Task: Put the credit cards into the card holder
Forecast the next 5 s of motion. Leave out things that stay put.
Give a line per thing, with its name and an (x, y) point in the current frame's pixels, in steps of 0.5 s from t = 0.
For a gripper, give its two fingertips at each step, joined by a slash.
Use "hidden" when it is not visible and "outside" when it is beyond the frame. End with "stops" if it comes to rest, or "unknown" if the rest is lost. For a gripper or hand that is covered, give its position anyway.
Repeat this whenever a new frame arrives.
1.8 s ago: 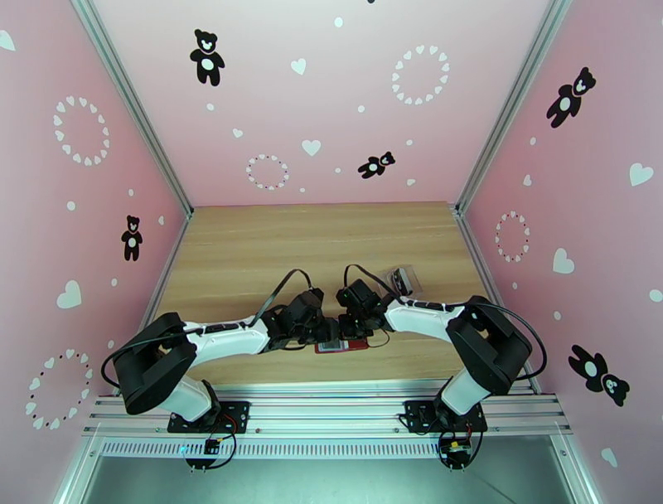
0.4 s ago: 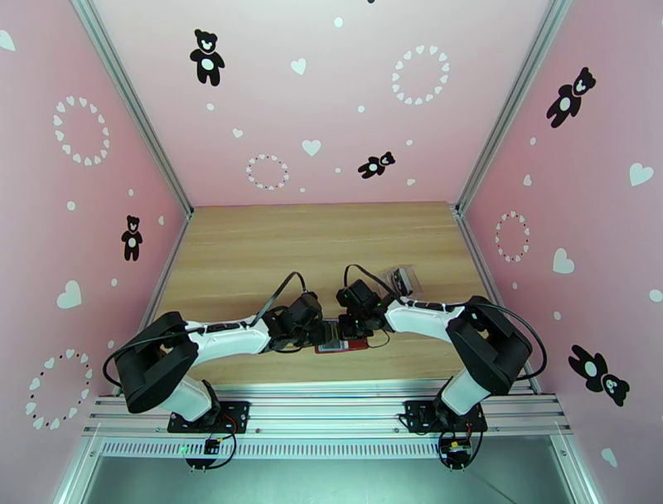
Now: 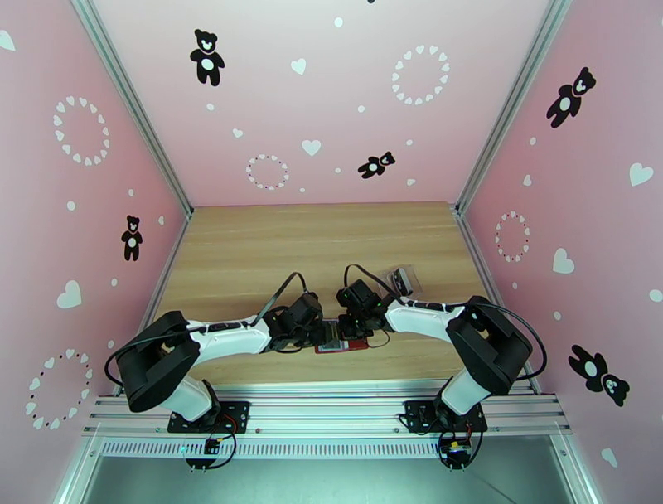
left gripper: (326, 336)/(326, 328) (326, 336)/(326, 328) (330, 335)/(330, 327) (338, 332)/(338, 326) (351, 330)/(351, 324) (347, 333)/(347, 328) (330, 338)/(330, 334) stops
right gripper: (340, 335)/(340, 330) (340, 335)/(340, 330) (339, 334)/(339, 329) (344, 331)/(344, 326) (357, 329)/(357, 323) (357, 330)/(357, 324) (349, 332)/(349, 327) (345, 332)/(345, 326) (343, 331)/(343, 326) (340, 330)/(340, 325) (352, 320)/(353, 315)

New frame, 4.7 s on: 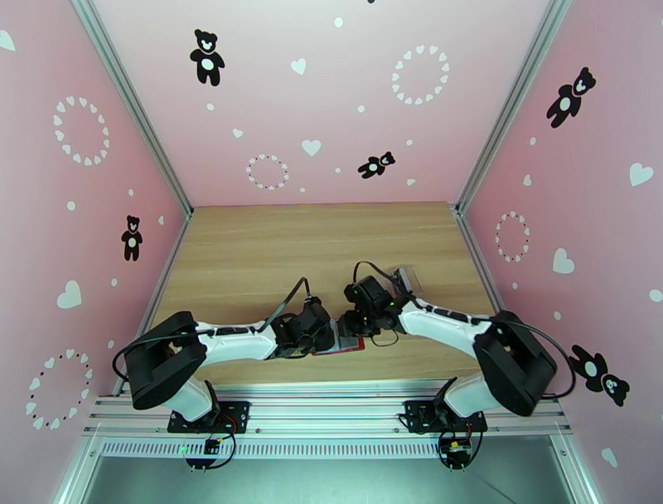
clear plastic card stand: (400, 284) (399, 285) (399, 286) (400, 286) (403, 286) (405, 286) (405, 285) (406, 285) (408, 285) (411, 285) (413, 284)
black credit card: (399, 283) (399, 284) (399, 284) (399, 284) (402, 284) (404, 284) (404, 284) (405, 284) (405, 281) (405, 276) (405, 270)
left gripper: (329, 338)/(329, 334) (322, 337)/(322, 333) (314, 336)/(314, 332) stops
right gripper: (339, 330)/(339, 325) (363, 311)/(366, 307) (388, 292)/(394, 290) (396, 286)/(403, 285) (399, 285)/(406, 284) (402, 283)/(409, 282) (402, 283)/(408, 282) (403, 285)/(407, 284) (404, 282)/(407, 281) (404, 277)/(407, 275) (404, 271)/(406, 269)

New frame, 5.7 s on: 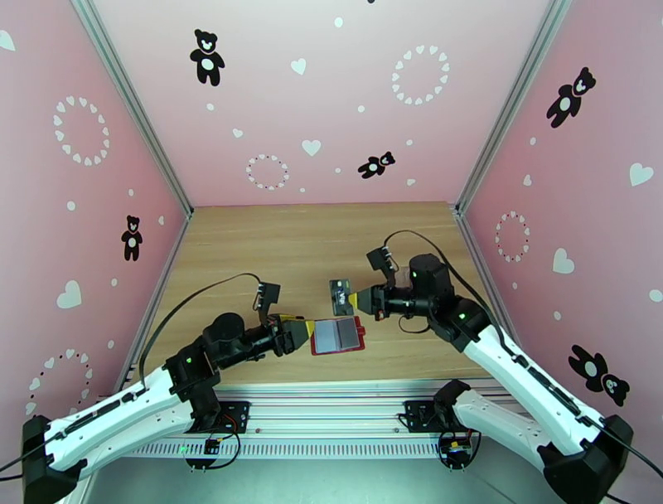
black credit card: (341, 298) (318, 315) (312, 319) (315, 323) (321, 324) (343, 327) (346, 330) stops
left gripper: (315, 327)/(305, 318) (316, 328)/(308, 318) (314, 326)/(311, 322) (316, 329)/(313, 325) (311, 325)/(308, 323) (309, 335)/(309, 331) (314, 336)/(314, 332) stops
right gripper: (347, 300)/(348, 297) (325, 316)/(327, 312) (320, 320)/(322, 316) (320, 323)/(322, 318) (324, 323)/(326, 319) (347, 326)/(347, 322) stops

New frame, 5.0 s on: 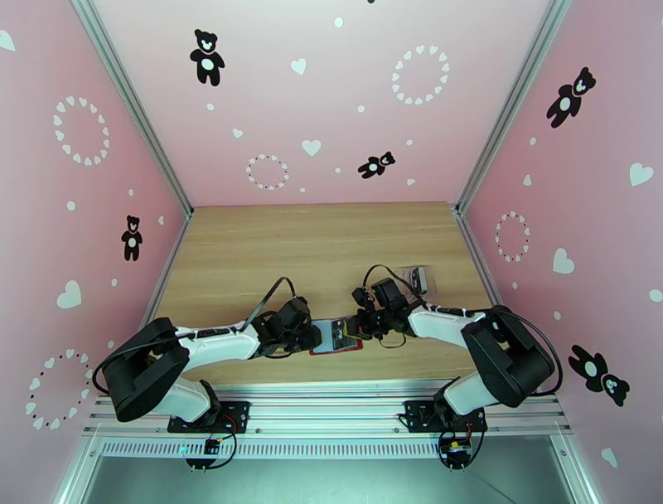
black credit card: (344, 334) (343, 334) (343, 334) (342, 334) (341, 334) (340, 334) (339, 334) (336, 334) (331, 335) (325, 336) (325, 336)
right gripper: (344, 331)/(344, 327) (343, 331)/(343, 327) (343, 331)/(343, 326) (343, 331)/(343, 325) (342, 331)/(342, 325) (340, 330)/(340, 325) (338, 329)/(338, 324) (332, 331)/(332, 326) (328, 333)/(328, 328) stops

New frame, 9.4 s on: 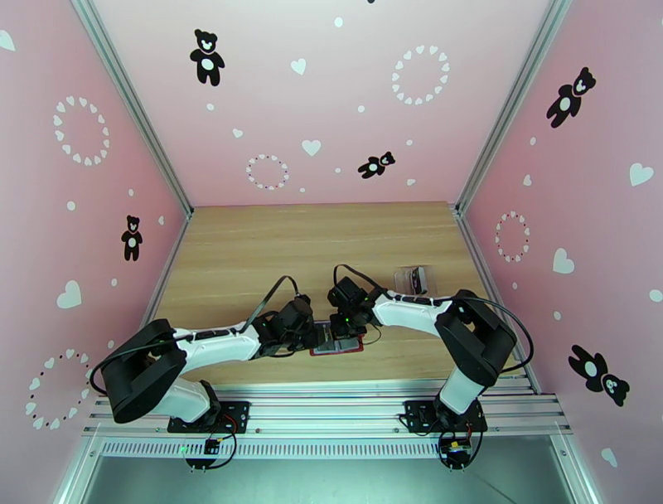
left gripper: (324, 336)/(324, 331) (325, 336)/(325, 331) (326, 335)/(326, 331) (327, 334)/(327, 330) (332, 332)/(332, 328) (335, 331)/(335, 327) (340, 329)/(340, 325) (345, 326)/(345, 322) (350, 325)/(350, 321) (340, 327)/(340, 322) (324, 331)/(324, 326)
right gripper: (333, 336)/(333, 331) (333, 336)/(333, 331) (333, 336)/(333, 331) (333, 336)/(333, 331) (333, 336)/(333, 331) (335, 336)/(335, 330) (342, 332)/(342, 326) (348, 328)/(348, 323) (355, 326)/(355, 320) (347, 328)/(347, 323) (365, 302)/(366, 297)

